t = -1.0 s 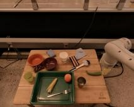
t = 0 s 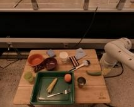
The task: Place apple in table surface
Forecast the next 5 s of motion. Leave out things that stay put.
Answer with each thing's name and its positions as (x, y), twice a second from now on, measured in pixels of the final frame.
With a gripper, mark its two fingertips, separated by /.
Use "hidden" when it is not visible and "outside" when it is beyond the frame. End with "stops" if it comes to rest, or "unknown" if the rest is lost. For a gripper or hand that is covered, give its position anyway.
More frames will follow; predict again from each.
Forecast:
robot's right gripper: (103, 76)/(100, 63) (103, 76)/(100, 63) (103, 76)/(100, 63) (103, 76)/(100, 63) (98, 79)/(94, 66) (82, 83)/(77, 71) (69, 87)/(63, 76) (65, 89)/(59, 78) (64, 87)/(58, 77) (66, 85)/(60, 75) (69, 83)/(64, 73)

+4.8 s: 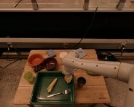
red apple: (68, 78) (69, 77) (70, 77) (71, 78) (71, 80) (72, 80) (72, 72) (80, 68) (85, 65) (85, 66) (87, 66)
green plastic tray: (53, 88) (54, 87) (56, 86) (56, 86) stops
corn cob: (52, 86) (53, 85) (54, 84) (55, 84) stops
metal fork: (60, 93) (61, 92) (62, 91) (63, 91) stops
robot's right gripper: (68, 84)/(63, 74) (71, 83)/(66, 73) (72, 84)/(67, 73) (73, 85)/(68, 75) (72, 84)/(69, 79) (71, 81)/(70, 80) (72, 72)/(72, 71) (80, 67)/(80, 66) (84, 67)/(84, 66) (84, 70)/(82, 63) (87, 71)/(85, 62)

